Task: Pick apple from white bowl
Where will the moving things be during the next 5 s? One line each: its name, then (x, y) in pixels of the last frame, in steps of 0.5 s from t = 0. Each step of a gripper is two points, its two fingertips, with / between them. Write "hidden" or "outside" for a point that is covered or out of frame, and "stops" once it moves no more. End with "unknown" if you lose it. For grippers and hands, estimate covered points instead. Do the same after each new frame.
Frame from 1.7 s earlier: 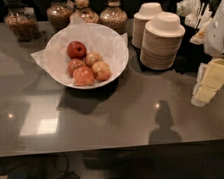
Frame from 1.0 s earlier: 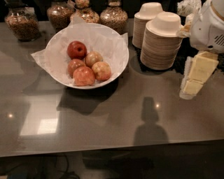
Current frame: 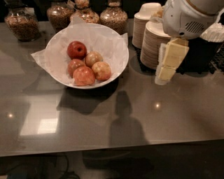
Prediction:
robot gripper: (160, 83)/(151, 20) (142, 74)/(130, 13) (124, 65)/(109, 7) (126, 65)/(113, 8) (121, 66)/(112, 17) (113, 66)/(108, 30) (105, 66)/(104, 43) (105, 69)/(104, 47) (104, 73)/(103, 48) (100, 75)/(97, 50) (97, 77)/(94, 52)

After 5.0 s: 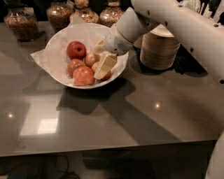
yellow-red apple: (101, 71) (101, 71) (101, 71) (101, 71) (101, 71) (101, 71) (101, 70) (100, 70) (100, 70) (101, 66) (104, 58)
large orange-red apple: (84, 77) (84, 77) (84, 77) (84, 77) (84, 77) (84, 77) (84, 77) (84, 77) (83, 77) (85, 76) (90, 75)
robot gripper: (97, 77)/(94, 52) (100, 77)/(98, 52) (103, 78)/(102, 52) (104, 78)/(105, 53) (103, 80)/(104, 55) (104, 79)/(103, 59) (105, 79)/(103, 60) (105, 78)/(103, 61) (104, 77)/(103, 61) (105, 74)/(104, 59) (108, 67)/(107, 51)

